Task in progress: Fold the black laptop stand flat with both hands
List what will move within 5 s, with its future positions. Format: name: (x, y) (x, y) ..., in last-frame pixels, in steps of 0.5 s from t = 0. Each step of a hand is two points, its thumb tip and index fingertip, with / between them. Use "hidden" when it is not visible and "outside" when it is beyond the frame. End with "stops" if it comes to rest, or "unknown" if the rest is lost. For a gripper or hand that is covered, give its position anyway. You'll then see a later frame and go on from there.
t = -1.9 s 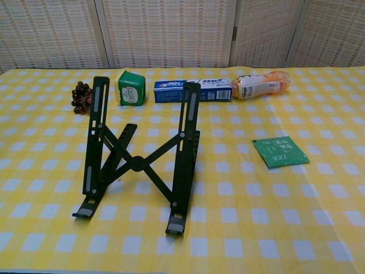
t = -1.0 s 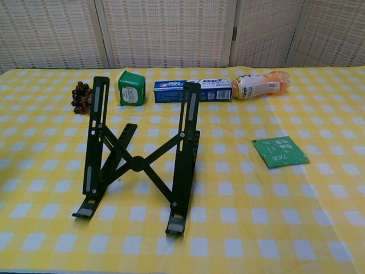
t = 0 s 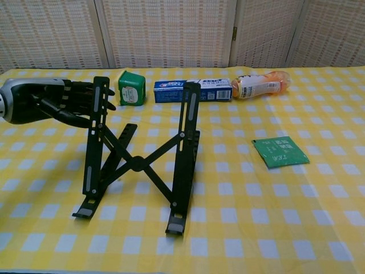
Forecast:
black folding laptop stand: (140, 158) (147, 156) (137, 163) (130, 169) (129, 170) (129, 170) (128, 171) stops
left robot hand: (91, 124)/(113, 94) (112, 103)/(121, 91) (63, 118)/(87, 102) (35, 139)/(65, 114) (36, 151)/(63, 122) (41, 148)/(64, 119) (40, 130)/(67, 96) (41, 137)/(68, 104) (46, 158)/(77, 124) (60, 181)/(81, 152) (74, 188)/(87, 169)
right robot hand: outside outside (349, 162)/(309, 86) (278, 180)/(235, 100) (205, 173)/(175, 100) (175, 165)/(158, 110) (169, 165)/(159, 130) (171, 174)/(163, 149) (175, 166)/(165, 139) (176, 132)/(161, 89) (178, 126)/(161, 78)

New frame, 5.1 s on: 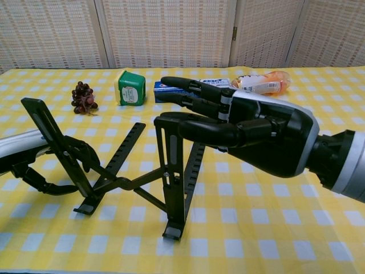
black folding laptop stand: (127, 173) (127, 173) (126, 173) (126, 175) (130, 177) (133, 176) (134, 175) (142, 165) (149, 174) (151, 177) (151, 177)
left robot hand: (77, 188)/(88, 171) (79, 186)/(86, 172) (80, 185)/(84, 173) (81, 186)/(83, 175) (83, 189)/(89, 176) (78, 187)/(99, 167) (57, 175)/(88, 143) (49, 163)/(81, 130) (56, 150)/(87, 118) (80, 149)/(119, 106) (103, 147)/(139, 103)
right robot hand: (179, 129)/(161, 81) (179, 135)/(162, 86) (180, 138)/(163, 89) (181, 140)/(163, 91) (184, 147)/(164, 95) (179, 158)/(161, 97) (156, 139)/(154, 79) (184, 91)/(193, 46) (223, 59)/(228, 8) (243, 113)/(214, 44) (233, 159)/(208, 126)

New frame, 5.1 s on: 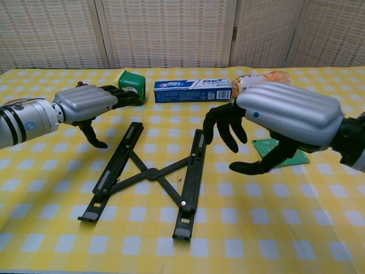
black folding laptop stand: (151, 177) (152, 178) (155, 179) (158, 181) (160, 184) (161, 187) (160, 191) (160, 191) (160, 191) (157, 190) (165, 192)
left robot hand: (107, 147)/(142, 103) (117, 151)/(152, 108) (119, 154)/(154, 110) (121, 156)/(155, 112) (126, 161)/(160, 115) (136, 167)/(169, 119) (127, 155)/(157, 105) (107, 143)/(134, 90) (96, 139)/(119, 86) (91, 138)/(114, 84) (90, 137)/(112, 83)
right robot hand: (230, 167)/(208, 143) (226, 179)/(209, 161) (223, 192)/(207, 176) (215, 197)/(199, 182) (203, 199)/(186, 184) (192, 197)/(174, 182) (189, 198)/(144, 157) (193, 203)/(132, 176) (189, 205)/(127, 189) (183, 203)/(123, 190) (181, 195)/(143, 183)

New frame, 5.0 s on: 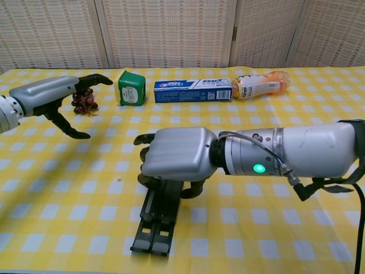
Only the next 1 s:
left robot hand: (90, 137)/(112, 83) (76, 124)/(99, 68) (13, 106)/(30, 46)
right robot hand: (181, 195)/(143, 183) (211, 158)/(153, 120) (334, 100)/(295, 38)

